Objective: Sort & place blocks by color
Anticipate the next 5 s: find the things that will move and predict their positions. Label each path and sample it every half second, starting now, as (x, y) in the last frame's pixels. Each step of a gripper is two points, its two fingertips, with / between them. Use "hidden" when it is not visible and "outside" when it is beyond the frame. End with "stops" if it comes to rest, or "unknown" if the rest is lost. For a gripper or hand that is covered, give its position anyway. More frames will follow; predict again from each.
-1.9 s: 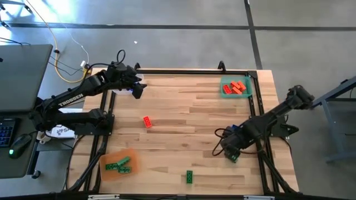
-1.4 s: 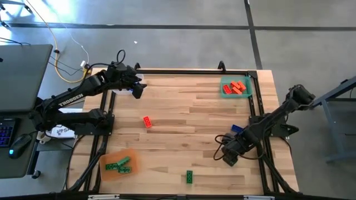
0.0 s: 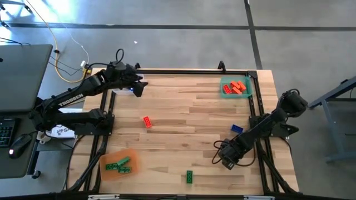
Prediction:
green block: hidden (202, 138) (192, 124) (183, 106) (180, 95) (180, 90) (179, 88) (180, 85) (176, 87) (175, 86) (173, 93)
robot's left gripper: (143, 78)/(148, 83) (149, 78)/(152, 83) (154, 86)/(155, 93) (160, 90)/(159, 97) (169, 91)/(168, 98) (176, 88)/(176, 95) (177, 84)/(177, 91) (177, 85)/(176, 93) (176, 80)/(176, 88) (176, 83)/(176, 86) (177, 89)/(177, 91)
robot's right gripper: (233, 161)/(235, 160) (211, 153)/(212, 151) (190, 129)/(192, 127) (182, 110)/(183, 108) (180, 98)/(180, 96) (178, 96)/(179, 94) (178, 94)/(179, 92) (179, 91)/(179, 89) (175, 94)/(175, 91) (174, 93)/(174, 90) (175, 97)/(176, 91)

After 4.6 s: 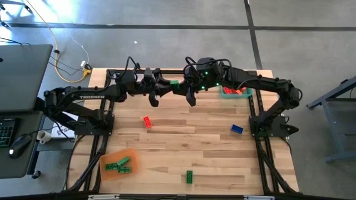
green block: (175, 86) (173, 95) (171, 105) (153, 126) (138, 146) (130, 159) hidden hidden hidden (130, 161) (130, 161)
robot's left gripper: (176, 84)/(176, 86) (177, 91)/(177, 93) (172, 102)/(172, 105) (155, 124)/(155, 126) (139, 145)/(138, 148) (130, 159)/(130, 161) (127, 162)/(127, 165) (128, 161)/(128, 165) (126, 161)/(126, 169) (125, 160)/(125, 167) (127, 153)/(126, 159)
robot's right gripper: (174, 93)/(174, 90) (175, 98)/(176, 91) (183, 110)/(185, 102) (190, 118)/(193, 110) (197, 127)/(201, 118) (203, 134)/(208, 125) (204, 137)/(209, 128) (205, 137)/(210, 128) (217, 134)/(222, 124) (227, 131)/(231, 121) (235, 131)/(238, 121)

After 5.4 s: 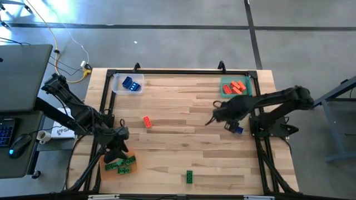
blue block: (237, 129) (237, 129) (237, 129) (237, 129) (236, 129) (220, 124) (201, 107) (190, 97) (184, 95) (180, 95) (175, 96)
robot's left gripper: (128, 152)/(127, 159) (129, 151)/(128, 158) (133, 146)/(132, 152) (135, 141)/(135, 147) (145, 124)/(146, 129) (151, 105)/(153, 111) (154, 100)/(156, 106) (160, 99)/(162, 105) (164, 89)/(167, 96) (167, 89)/(169, 97) (169, 89)/(170, 96)
robot's right gripper: (234, 121)/(238, 111) (232, 118)/(237, 109) (236, 128)/(240, 120) (238, 135)/(243, 127) (237, 134)/(239, 130) (225, 131)/(227, 128) (200, 113)/(201, 111) (189, 101)/(189, 97) (183, 96)/(182, 92) (175, 100)/(174, 96) (173, 101)/(172, 98)

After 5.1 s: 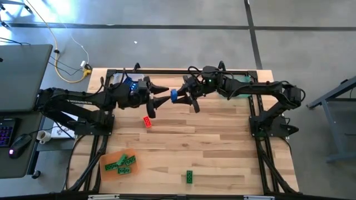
blue block: (174, 96) (174, 95) (174, 95) (171, 94) (154, 88) (137, 87) (131, 85) (131, 85) (131, 85) (132, 85) hidden
robot's left gripper: (169, 89)/(171, 96) (174, 92)/(176, 101) (177, 91)/(179, 96) (176, 92)/(177, 96) (155, 85)/(158, 88) (138, 81)/(141, 82) (133, 81)/(136, 83) (133, 83)/(138, 84) (132, 84)/(140, 85) (141, 83)/(148, 85) (143, 98)/(150, 101)

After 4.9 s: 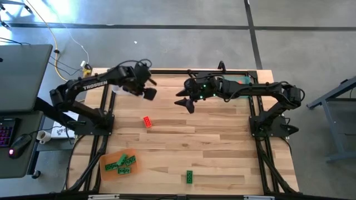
red block: (147, 122) (147, 122) (147, 122) (147, 122) (147, 122) hidden hidden hidden (169, 111) (169, 111) (171, 108)
robot's left gripper: (143, 94)/(150, 97) (145, 105)/(153, 106) (144, 113)/(153, 112) (143, 120)/(152, 118) (142, 125)/(151, 122) (144, 126)/(152, 125) (147, 123)/(152, 123) (150, 121)/(154, 123) (162, 116)/(164, 119) (167, 113)/(168, 116) (171, 112)/(171, 116)
robot's right gripper: (174, 103)/(176, 96) (177, 105)/(178, 98) (180, 107)/(180, 99) (181, 108)/(181, 100) (182, 108)/(182, 100) (183, 109)/(183, 101) (183, 109)/(183, 101) (183, 108)/(183, 100) (179, 108)/(179, 101) (172, 106)/(171, 99) (170, 107)/(169, 100)

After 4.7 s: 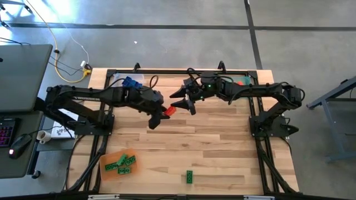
red block: (170, 111) (171, 107) (173, 102) (174, 99) (176, 97) hidden hidden hidden (233, 84) (234, 86) (233, 88)
robot's left gripper: (169, 113)/(169, 116) (171, 111)/(172, 115) (173, 106)/(173, 110) (173, 102)/(173, 106) (172, 97)/(174, 104) (167, 90)/(171, 98) stops
robot's right gripper: (171, 105)/(170, 98) (170, 108)/(169, 101) (170, 108)/(169, 101) (169, 103)/(169, 99) (169, 101)/(169, 97) (177, 98)/(179, 95) (200, 89)/(202, 87) (222, 84)/(226, 82) (230, 83)/(234, 81) (228, 84)/(232, 82) (227, 86)/(233, 84)

